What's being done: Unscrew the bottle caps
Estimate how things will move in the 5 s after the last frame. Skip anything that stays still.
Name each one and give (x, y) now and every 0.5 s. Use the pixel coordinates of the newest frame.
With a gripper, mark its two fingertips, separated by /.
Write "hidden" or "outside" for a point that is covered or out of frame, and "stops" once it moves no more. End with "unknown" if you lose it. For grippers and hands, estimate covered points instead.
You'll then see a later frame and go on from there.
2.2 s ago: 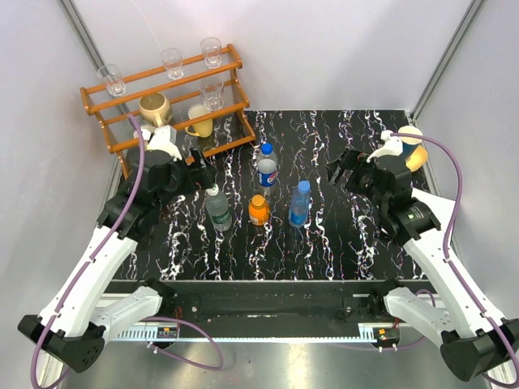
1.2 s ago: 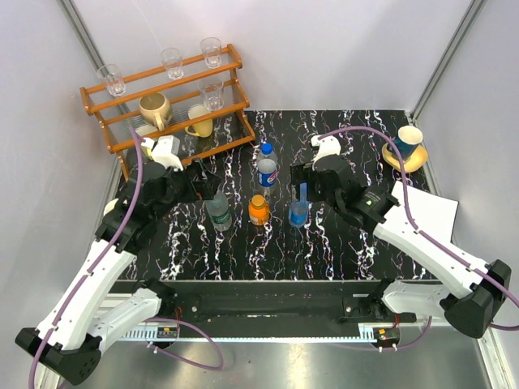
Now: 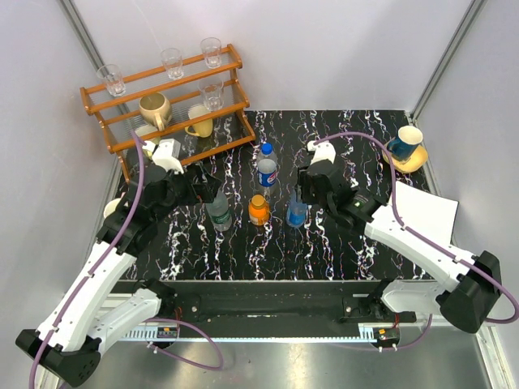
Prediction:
blue-labelled water bottle: (298, 207) (293, 191) (279, 205) (270, 201) (266, 200) (263, 201) (268, 199) (273, 188) stops
light blue bottle cap: hidden hidden (311, 176) (304, 170) (300, 167) (297, 167) (298, 166) (301, 153) stops
robot's left gripper: (193, 182)/(220, 181) (210, 167)/(236, 171) (253, 165)/(266, 182) (266, 182)/(273, 207) (271, 191)/(277, 217) (272, 197)/(277, 215) (278, 197)/(286, 213) (273, 181)/(287, 193) stops
robot's right gripper: (297, 187)/(309, 186) (307, 169)/(317, 169) (300, 182)/(306, 180) (294, 173)/(300, 170) (292, 169)/(297, 167) (290, 170)/(295, 168) (299, 155)/(315, 154) (302, 143)/(317, 146) (294, 140)/(308, 144) (294, 141)/(305, 144) (295, 143)/(301, 144)

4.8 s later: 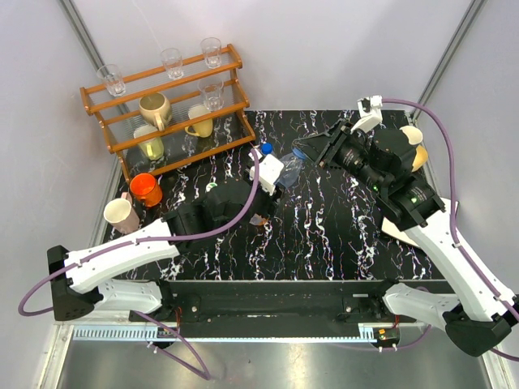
blue-labelled water bottle: (277, 186) (271, 193) (267, 205) (267, 221) (271, 224) (271, 207) (271, 185) (273, 181) (273, 182) (272, 188) (271, 205)
light blue bottle cap: (299, 152) (297, 158) (295, 171) (299, 190) (303, 197) (301, 178) (299, 151) (295, 147) (294, 148) (296, 153) (292, 166)
robot's left gripper: (272, 181)/(286, 191) (271, 185)/(285, 197) (272, 199)/(279, 214) (281, 223)/(279, 239) (282, 234)/(276, 249) (282, 203)/(283, 222) (273, 179)/(285, 195) (264, 172)/(281, 184) (264, 173)/(281, 185) (270, 179)/(285, 195) (279, 199)/(284, 220)
robot's right gripper: (296, 142)/(302, 144) (292, 147)/(298, 148) (288, 164)/(292, 160) (293, 194)/(294, 184) (296, 209)/(294, 196) (291, 186)/(300, 159) (303, 139)/(318, 133) (293, 133)/(310, 138) (289, 137)/(295, 139) (290, 145)/(296, 145) (283, 164)/(287, 157)

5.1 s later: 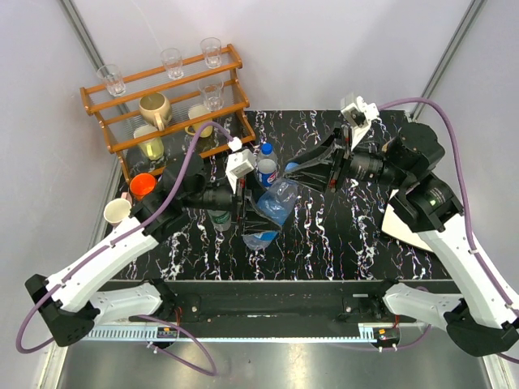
blue-labelled water bottle: (271, 211) (270, 223) (270, 227) (270, 225) (271, 226) (273, 228) (269, 222) (260, 211) (252, 200) stops
light blue bottle cap: (291, 169) (301, 194) (305, 203) (306, 202) (307, 206) (311, 212) hidden hidden hidden hidden hidden
robot's left gripper: (282, 206)/(282, 226) (282, 223)/(275, 240) (281, 230)/(272, 245) (282, 225)/(274, 242) (283, 225)/(274, 242) (285, 228)/(273, 244) (286, 222)/(277, 238) (274, 198)/(275, 217) (258, 193)/(264, 213) (254, 196)/(260, 215) (254, 196)/(261, 215)
robot's right gripper: (283, 175)/(285, 165) (293, 205)/(290, 190) (298, 219)/(293, 204) (296, 211)/(294, 197) (299, 213)/(296, 199) (304, 222)/(299, 206) (317, 225)/(313, 208) (349, 133)/(359, 135) (343, 181)/(352, 185) (338, 186)/(345, 189) (331, 182)/(349, 190)

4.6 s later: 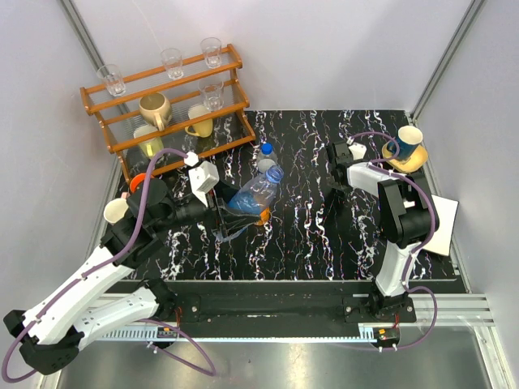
blue-labelled water bottle: (250, 203) (249, 203) (251, 203) (268, 195) (276, 195) (278, 193) (295, 177) (325, 148) (333, 151) (341, 148) (345, 148)
robot's left gripper: (254, 196)/(261, 215) (254, 197)/(261, 216) (256, 197)/(263, 215) (273, 188)/(281, 205) (283, 187)/(291, 203) (282, 185)/(293, 204) (265, 175)/(283, 201) (211, 142)/(239, 163) (204, 147)/(233, 166) (211, 171)/(238, 190) (214, 172)/(240, 190)
robot's right gripper: (337, 185)/(345, 188) (331, 183)/(350, 191) (330, 113)/(352, 125) (314, 149)/(326, 141) (302, 164)/(312, 156) (301, 165)/(304, 162) (313, 148)/(319, 147) (342, 124)/(352, 127) (341, 127)/(351, 129) (344, 123)/(354, 125) (345, 123)/(355, 124)

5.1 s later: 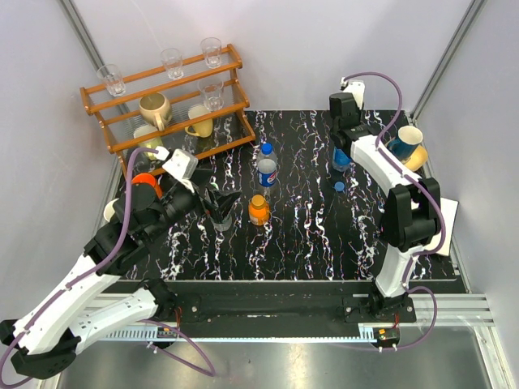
Pepsi bottle with blue cap: (267, 169) (267, 169) (267, 169) (267, 169) (267, 169) (267, 169) (267, 169) (267, 170) (265, 172) (265, 172) (283, 157)
robot's left gripper: (214, 172)/(240, 191) (217, 172)/(242, 191) (217, 173)/(243, 191) (219, 174)/(244, 193) (220, 175)/(244, 194) (220, 176)/(245, 195) (218, 178)/(244, 195) (216, 181)/(242, 197) (211, 183)/(237, 198) (212, 184)/(238, 199) (213, 159)/(243, 170)
robot's right gripper: (345, 123)/(355, 124) (345, 125)/(357, 128) (340, 131)/(359, 134) (341, 132)/(359, 136) (341, 133)/(358, 136) (339, 129)/(361, 133) (287, 128)/(314, 125) (260, 156)/(284, 151) (256, 152)/(276, 148) (265, 150)/(273, 149) (301, 122)/(311, 122)

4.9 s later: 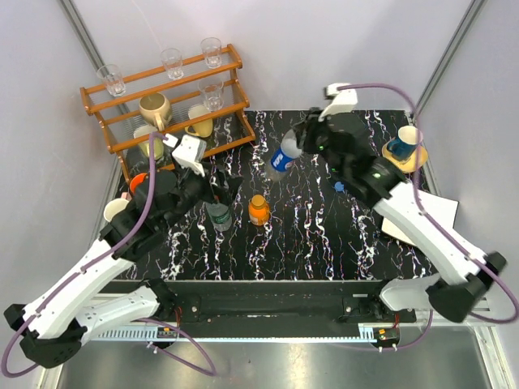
Pepsi bottle with blue cap: (285, 155) (271, 173) (259, 188) (256, 190) (256, 193) (261, 194) (260, 188) (258, 187) (260, 198) (261, 210) (258, 228)
robot's left gripper: (213, 165)/(242, 176) (232, 132)/(251, 145) (260, 162)/(265, 185) (267, 182)/(270, 204) (268, 187)/(271, 202) (272, 196)/(280, 209) (260, 177)/(271, 188) (260, 178)/(272, 189) (259, 180)/(271, 192) (273, 206)/(274, 223) (273, 230)/(266, 246)
robot's right gripper: (297, 127)/(307, 127) (292, 138)/(299, 138) (283, 150)/(289, 150) (277, 151)/(282, 151) (278, 153)/(283, 153) (279, 143)/(294, 144) (281, 142)/(296, 146) (279, 140)/(289, 143) (278, 144)/(282, 144) (282, 177)/(284, 170) (289, 209)/(287, 199)

